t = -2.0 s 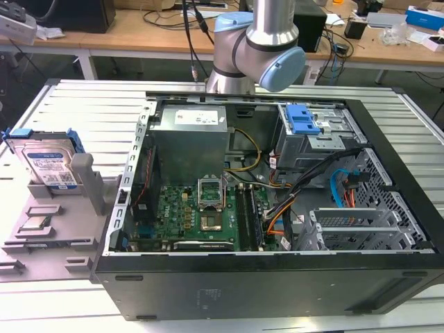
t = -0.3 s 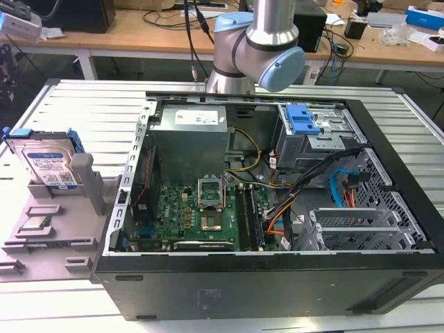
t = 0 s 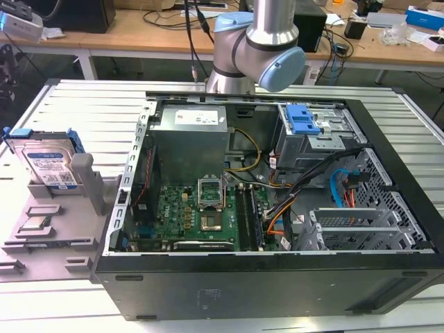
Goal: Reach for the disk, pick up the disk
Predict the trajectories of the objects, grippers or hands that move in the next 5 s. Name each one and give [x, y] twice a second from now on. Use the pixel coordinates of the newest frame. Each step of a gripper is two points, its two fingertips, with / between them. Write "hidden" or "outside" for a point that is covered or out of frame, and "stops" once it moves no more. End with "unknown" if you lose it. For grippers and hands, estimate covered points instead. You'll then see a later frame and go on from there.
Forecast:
black two-finger gripper: [0, 133]/[12, 116] [1, 135]/[16, 118] [3, 136]/[18, 119] [6, 138]/[21, 121] [9, 141]/[23, 124] [12, 144]/[26, 126] [16, 146]/[30, 129] [20, 149]/[33, 131] [22, 151]/[35, 133] [23, 152]/[36, 135] [23, 154]/[37, 137]

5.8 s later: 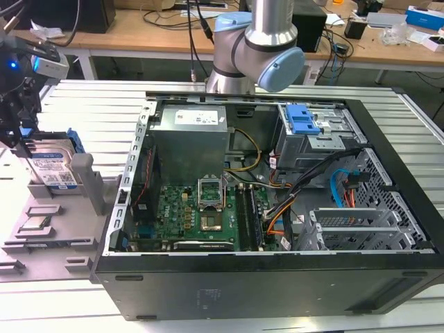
black two-finger gripper: [25, 157]/[38, 139] [26, 158]/[39, 141] [27, 159]/[40, 142] [28, 160]/[41, 143] [29, 161]/[41, 144] [30, 160]/[39, 147] [31, 159]/[37, 149] stops

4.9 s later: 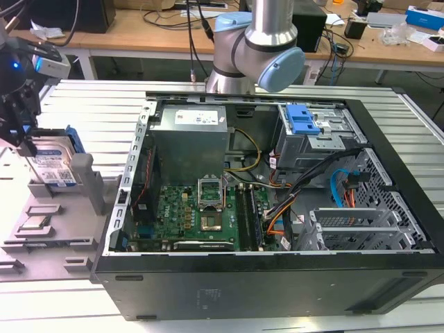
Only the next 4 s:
hard disk in blue caddy: [49, 157] [48, 155] [47, 152] [46, 149] [44, 145] [43, 142] [41, 138] [40, 134] [38, 131]
black two-finger gripper: [30, 156]/[35, 148] [28, 154]/[33, 145] [27, 151]/[32, 142] [25, 147]/[30, 139] [23, 143]/[28, 135] [20, 139]/[25, 131] [19, 135]/[24, 127] [17, 131]/[22, 123] [14, 127]/[19, 119]

